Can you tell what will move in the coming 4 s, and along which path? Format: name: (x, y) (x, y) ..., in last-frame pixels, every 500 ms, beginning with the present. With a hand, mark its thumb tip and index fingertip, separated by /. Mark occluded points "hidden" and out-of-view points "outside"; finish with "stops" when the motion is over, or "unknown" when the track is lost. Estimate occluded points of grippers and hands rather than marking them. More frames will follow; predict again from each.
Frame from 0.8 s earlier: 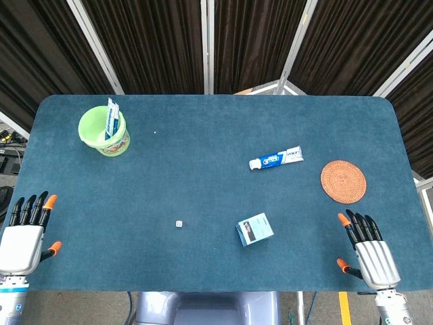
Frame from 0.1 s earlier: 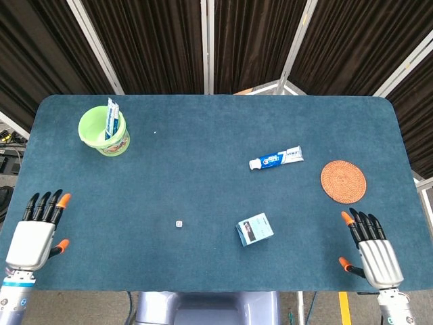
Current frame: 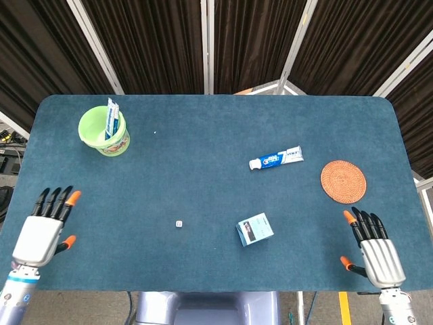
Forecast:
small white die: (179, 223) (179, 223) (179, 223) (179, 223) hidden hidden hidden (183, 197) (190, 188)
left robot hand: (74, 237)/(79, 192) (118, 223)/(143, 195) (152, 220)/(166, 206) (181, 220)/(186, 215) (182, 223)/(191, 219) (182, 225)/(189, 221) (180, 220)/(188, 216) (183, 200)/(192, 192) (161, 203)/(182, 181)
right robot hand: (342, 258)/(345, 212) (348, 253)/(354, 206) (352, 251)/(360, 204) (354, 250)/(364, 202) (354, 250)/(364, 202) (354, 250)/(363, 202) (353, 251)/(362, 204) (351, 253)/(360, 205) (350, 255)/(357, 208)

